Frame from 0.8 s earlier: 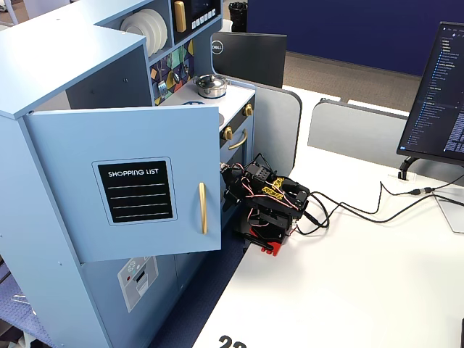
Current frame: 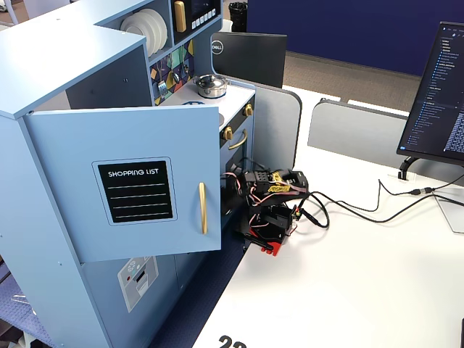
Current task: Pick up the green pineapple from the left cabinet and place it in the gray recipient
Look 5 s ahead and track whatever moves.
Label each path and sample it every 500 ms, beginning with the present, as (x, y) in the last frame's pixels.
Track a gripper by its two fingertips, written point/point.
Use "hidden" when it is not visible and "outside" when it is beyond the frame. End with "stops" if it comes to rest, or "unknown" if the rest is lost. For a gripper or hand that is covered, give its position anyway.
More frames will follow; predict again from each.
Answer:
black robot gripper: (200, 207)/(201, 212) (185, 195)/(187, 208) (169, 184)/(173, 202) (159, 184)/(162, 202) (150, 189)/(152, 199) (157, 185)/(159, 194) (180, 157)/(181, 166) (178, 105)/(174, 112) (174, 100)/(171, 112) (177, 108)/(175, 123) (196, 164)/(194, 172)

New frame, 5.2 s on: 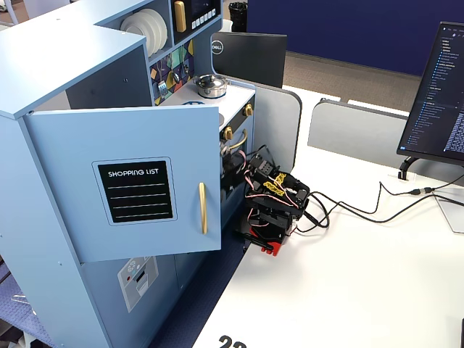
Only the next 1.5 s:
black robot gripper: (201, 194)/(201, 198) (212, 208)/(210, 209) (218, 210)/(215, 209) (223, 211)/(219, 210)

